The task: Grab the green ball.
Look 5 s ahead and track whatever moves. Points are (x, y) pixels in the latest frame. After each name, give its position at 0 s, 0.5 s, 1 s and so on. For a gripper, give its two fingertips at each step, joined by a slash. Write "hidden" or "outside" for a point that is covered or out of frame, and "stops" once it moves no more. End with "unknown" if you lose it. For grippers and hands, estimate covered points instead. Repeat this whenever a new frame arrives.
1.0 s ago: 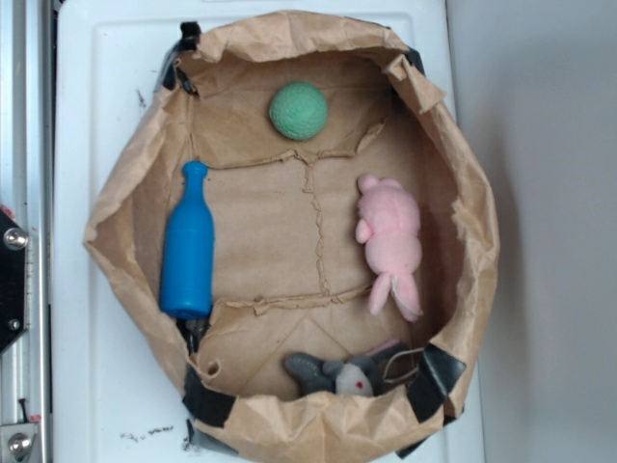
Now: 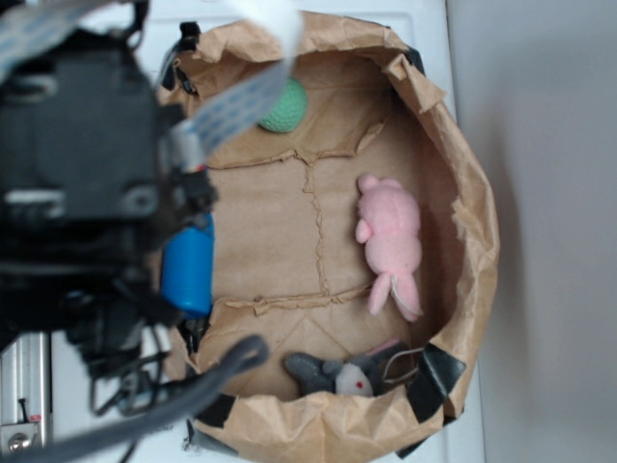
black robot gripper: (140, 309)/(140, 178) (236, 270)/(236, 146) (267, 255)/(253, 140) (290, 235)/(239, 140) (313, 193)/(224, 147) (296, 169)/(199, 135) (304, 145)/(207, 108) (325, 137)/(233, 99) (331, 136)/(241, 96) (314, 138)/(229, 95) (314, 126)/(230, 88)

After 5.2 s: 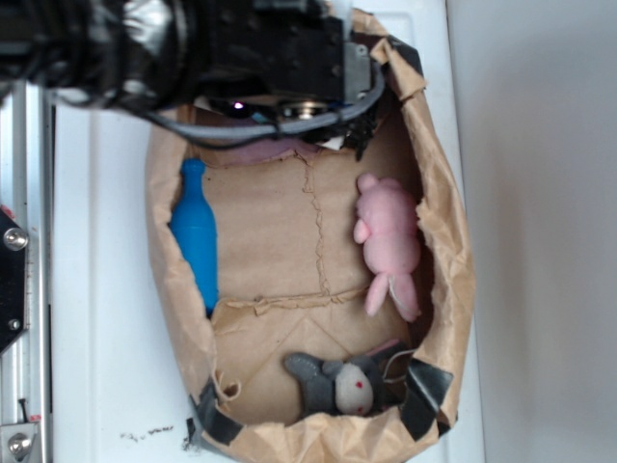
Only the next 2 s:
green ball: (270, 98) (272, 99) hidden hidden (300, 141)
black robot gripper: (316, 121)/(231, 85) (319, 115)/(240, 83) (308, 114)/(253, 87) (312, 141)/(268, 100) (316, 169)/(283, 113)

